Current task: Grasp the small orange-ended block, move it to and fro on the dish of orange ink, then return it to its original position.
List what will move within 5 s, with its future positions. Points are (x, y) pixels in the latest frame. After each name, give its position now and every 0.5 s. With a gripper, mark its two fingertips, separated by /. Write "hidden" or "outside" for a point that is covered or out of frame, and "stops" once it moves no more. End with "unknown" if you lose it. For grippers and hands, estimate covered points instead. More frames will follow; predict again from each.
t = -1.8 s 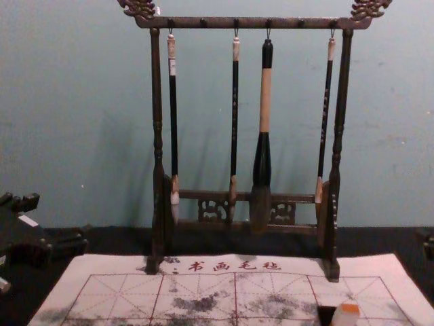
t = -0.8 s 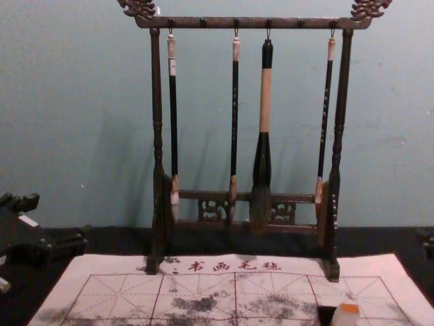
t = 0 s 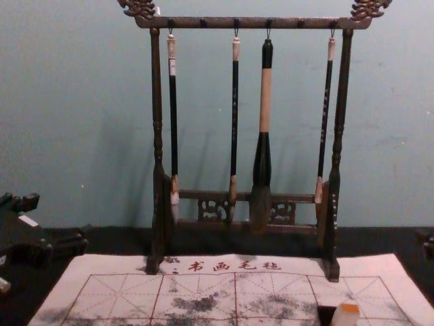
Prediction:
robot's right gripper: (422, 231)/outside (403, 245)/outside (395, 286)/(410, 226) (360, 319)/(360, 253) outside/(339, 267) outside/(333, 271) outside/(329, 272) outside/(329, 273) outside/(329, 281) (335, 311)/(333, 294) (336, 307)/(335, 297)

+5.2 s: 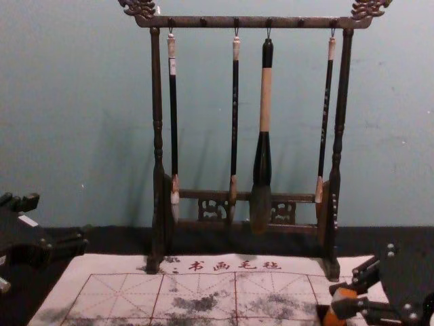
small orange and white block: (338, 312) (337, 289) (315, 259) (277, 270) (259, 302) (259, 316) (250, 314) (250, 315) (250, 316) (257, 317) (264, 319)
robot's right gripper: (335, 305)/(334, 295) (337, 276)/(335, 266) (330, 239)/(328, 229) (278, 249)/(277, 240) (256, 289)/(254, 280) (254, 314)/(251, 305) (245, 310)/(243, 301) (238, 307)/(236, 298) (242, 312)/(240, 303) (251, 315)/(248, 305) (261, 324)/(258, 314)

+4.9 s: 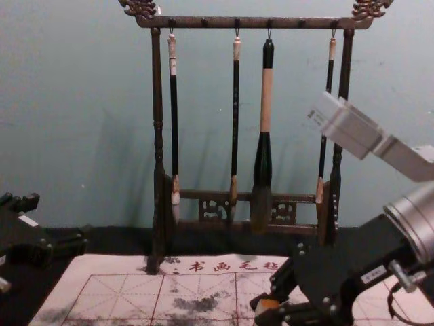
small orange and white block: (264, 319) (261, 321) (258, 324) (241, 322) (230, 319) (237, 317) (253, 318) (258, 320) (252, 322) (245, 324) (237, 322)
robot's right gripper: (259, 321)/(257, 311) outside/(260, 319) outside outside/(227, 322) (221, 322)/(218, 312) (229, 314)/(227, 304) (247, 318)/(244, 308) (256, 323)/(252, 312) outside/(250, 325) outside outside/(218, 325)

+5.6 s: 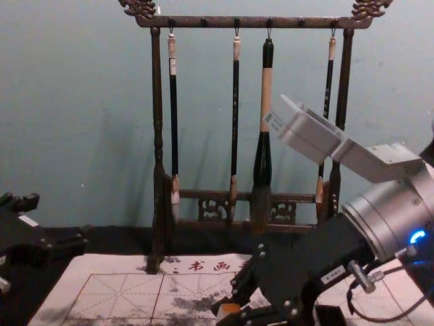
small orange and white block: (227, 320) (244, 318) (256, 319) (259, 322) (251, 324) (234, 323) (233, 322) (235, 319) (237, 312) (239, 302) (241, 292)
robot's right gripper: (220, 325)/(217, 315) (238, 319)/(235, 309) (250, 320)/(247, 310) outside/(251, 322) outside outside outside/(214, 318) (223, 324)/(219, 313) (236, 319)/(233, 308) (238, 318)/(235, 307) (235, 289)/(232, 278)

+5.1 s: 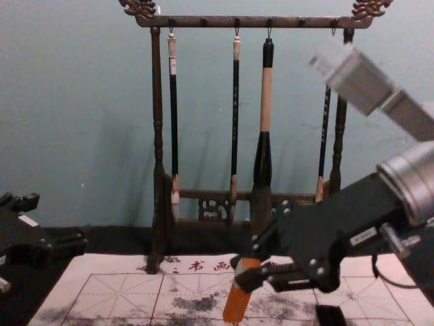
small orange and white block: (241, 290) (293, 281) (345, 271) (347, 283) (343, 290) (339, 297) (336, 309) (336, 311) (336, 314) (340, 317) (341, 318)
robot's right gripper: (239, 279)/(235, 269) (291, 249)/(288, 239) (343, 258)/(341, 249) (347, 271)/(345, 262) (339, 274)/(337, 265) (337, 284)/(335, 275) (331, 300)/(329, 291) (331, 304)/(329, 294) (330, 309)/(327, 290) (332, 324)/(323, 277) (324, 294)/(319, 237)

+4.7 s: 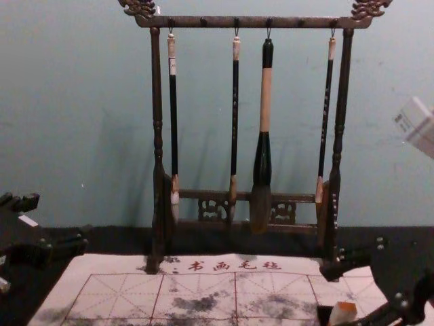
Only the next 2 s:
robot's right gripper: outside/(323, 272) (320, 221)/(335, 174) (361, 205)/(407, 170) (383, 254)/outside (384, 256)/outside

